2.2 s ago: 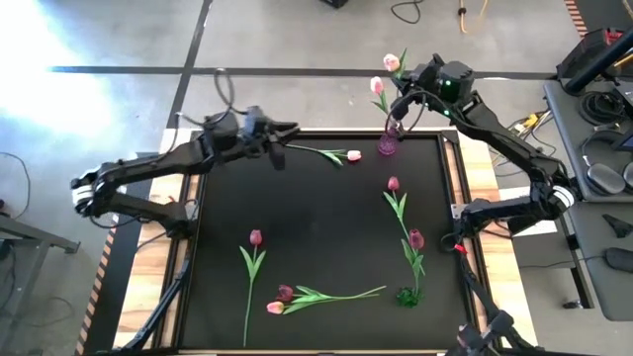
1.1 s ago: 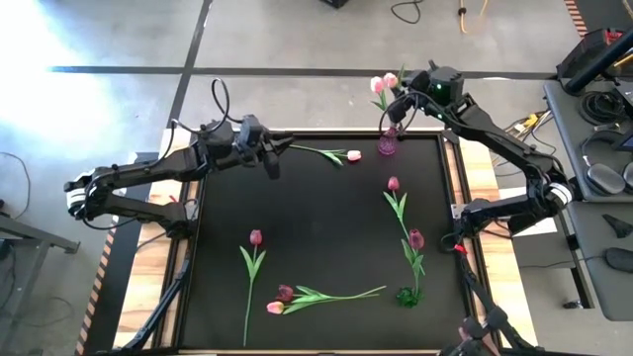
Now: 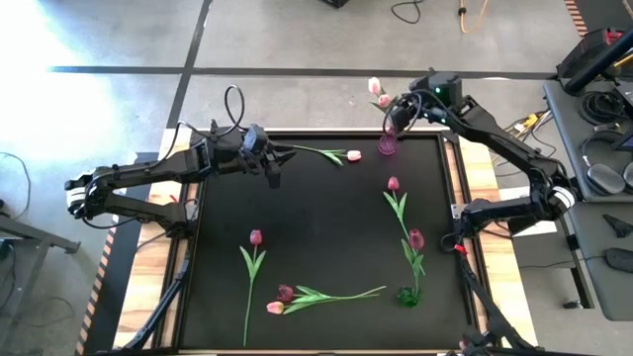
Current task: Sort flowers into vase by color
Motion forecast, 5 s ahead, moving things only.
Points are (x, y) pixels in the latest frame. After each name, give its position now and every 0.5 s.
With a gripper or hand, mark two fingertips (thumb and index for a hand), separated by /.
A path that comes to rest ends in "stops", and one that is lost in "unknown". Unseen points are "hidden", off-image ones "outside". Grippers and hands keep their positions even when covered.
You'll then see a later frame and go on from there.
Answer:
dark red tulip: (318, 295) (318, 295) (318, 295) (318, 295) (318, 295) (318, 295) (318, 295) (320, 292) (326, 276) (332, 260) (338, 238)
robot's left gripper: (294, 150)/(296, 153) (295, 157)/(297, 161) (295, 211)/(296, 216) (296, 263)/(296, 264) (296, 294)/(295, 303) (291, 293)/(290, 302) (292, 290)/(291, 299) (294, 292)/(293, 299) (290, 292)/(290, 292) (298, 279)/(298, 279) (304, 252)/(304, 252)
robot's right gripper: (395, 100)/(401, 96) (406, 103)/(417, 95) (443, 107)/(444, 107) (454, 123)/(455, 121) (459, 136)/(461, 134) (462, 139)/(463, 137) (462, 139)/(463, 137) (462, 139)/(464, 137) (462, 139)/(464, 137) (462, 139)/(464, 137) (469, 138)/(471, 136)

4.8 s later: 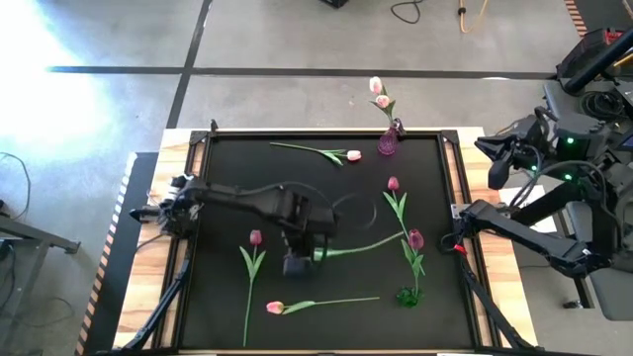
dark red tulip: (336, 250) (341, 220) (346, 189) (351, 158) (388, 168) (379, 142) (374, 150) (370, 148) (369, 146) (373, 142) (378, 137)
robot's left gripper: (304, 256)/(304, 256) (305, 245)/(305, 245) (320, 238)/(320, 238) (353, 184)/(353, 184) (385, 189)/(385, 189) (370, 169)/(370, 169) (360, 177)/(360, 177) (357, 169)/(357, 169) (356, 169)/(356, 169) (355, 157)/(358, 159) (357, 131)/(360, 141)
robot's right gripper: (465, 139)/(467, 137) (471, 138)/(473, 136) (469, 135)/(471, 133) (474, 124)/(475, 121) (462, 124)/(463, 121) (442, 116)/(443, 114) (415, 137)/(416, 120) (388, 143)/(387, 129) (374, 143)/(373, 136) (383, 133)/(384, 132) (391, 132)/(391, 132)

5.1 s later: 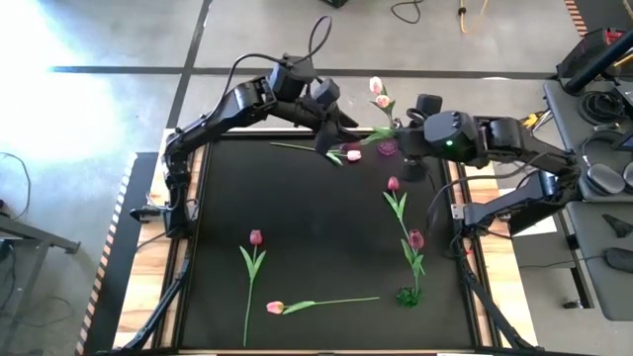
dark red tulip: (378, 136) (405, 123) (411, 129) (422, 175) (415, 203) (409, 231) (404, 250) (404, 253) (401, 261) (396, 276) (391, 292)
robot's left gripper: (356, 127)/(359, 139) (355, 115)/(356, 131) (375, 135)/(375, 145) (349, 129)/(351, 136) (330, 124)/(331, 126) (326, 123)/(327, 125) (322, 123)/(323, 126) (321, 125)/(322, 127) (321, 125)/(322, 127) (322, 128)/(323, 130) (319, 147)/(319, 149)
robot's right gripper: (393, 133)/(393, 132) (412, 130)/(412, 129) (419, 137)/(419, 136) (426, 183)/(426, 183) (432, 232)/(432, 231) (416, 241)/(416, 240) (406, 254)/(406, 253) (412, 255)/(412, 254) (409, 264)/(411, 258) (412, 275)/(415, 264) (417, 268)/(418, 263)

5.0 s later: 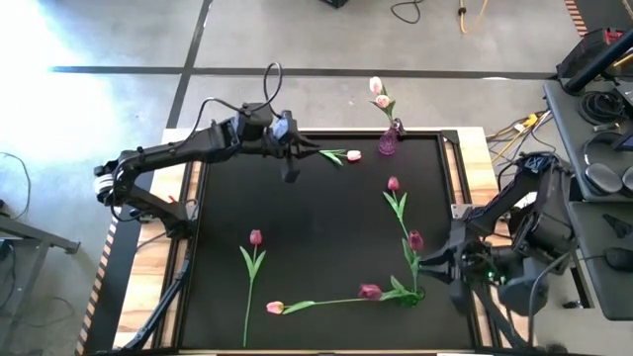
pale pink tulip: (325, 153) (325, 153) (325, 153) (325, 153) (326, 152) (328, 150) (330, 147) (331, 146) (331, 146) (332, 145) (334, 139)
hand on the left: outside outside (271, 338)/(261, 316) (274, 334)/(266, 311) (277, 330)/(269, 308) (278, 329)/(270, 308) (279, 328)/(271, 308) (282, 327)/(275, 307) (288, 327)/(282, 305) stops
robot's left gripper: (319, 147)/(319, 149) (303, 151)/(303, 151) (308, 144)/(308, 148) (312, 138)/(311, 143) (306, 148)/(305, 151) (306, 148)/(305, 148) (320, 125)/(320, 125) (315, 127)/(315, 128) (321, 136)/(320, 142) (321, 143)/(321, 147) (320, 142)/(320, 143)
robot's right gripper: (417, 268)/(418, 263) (411, 194)/(411, 194) (410, 156)/(410, 156) (403, 149)/(403, 149) stops

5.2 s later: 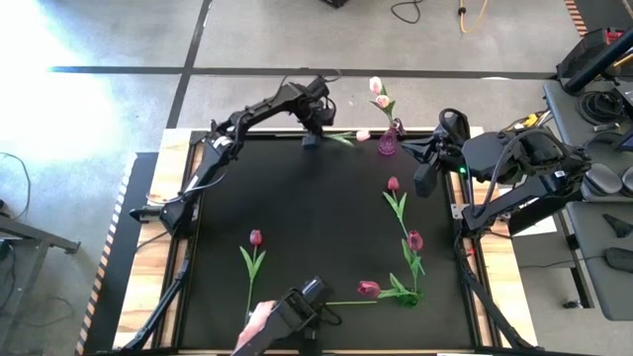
pale pink tulip: (334, 136) (335, 115) (335, 102) (333, 91) (332, 80) (332, 75) (336, 78) (356, 63) (404, 44) (414, 61) (409, 74)
hand on the left: (290, 325)/(283, 303) (287, 330)/(276, 310) (283, 335)/(274, 315) outside outside outside outside outside outside outside outside
robot's left gripper: (321, 138)/(321, 138) (321, 117)/(321, 117) (321, 112)/(321, 112) (322, 100)/(322, 100) (323, 91)/(323, 91) (332, 98)/(332, 98) (332, 103)/(332, 103) (332, 104)/(332, 109) (330, 96)/(331, 105) stops
robot's right gripper: (403, 145)/(403, 145) (406, 146)/(406, 146) (386, 151)/(386, 151) (370, 126)/(370, 126) (340, 103)/(341, 100) (331, 89)/(336, 83) (322, 88)/(323, 85) (338, 73)/(338, 73) (404, 45)/(404, 45) (408, 66)/(408, 66) (399, 76)/(399, 76)

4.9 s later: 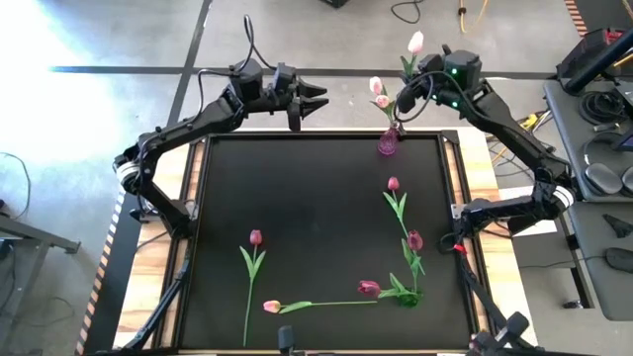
pale pink tulip: (409, 72) (405, 79) (405, 86) (395, 100) stops
robot's left gripper: (327, 92)/(329, 101) (327, 93)/(328, 102) (326, 92)/(328, 101) (326, 93)/(328, 102) (304, 110)/(306, 115) (290, 151)/(290, 151) (284, 173)/(284, 173) stops
robot's right gripper: (401, 75)/(401, 74) (400, 79)/(400, 79) (399, 89)/(400, 88) (398, 89)/(406, 83) (415, 93)/(422, 88) (427, 146)/(427, 146) (429, 176)/(430, 176) (407, 190)/(412, 189) (399, 200)/(407, 197) (392, 207)/(400, 204) (392, 205)/(392, 204)

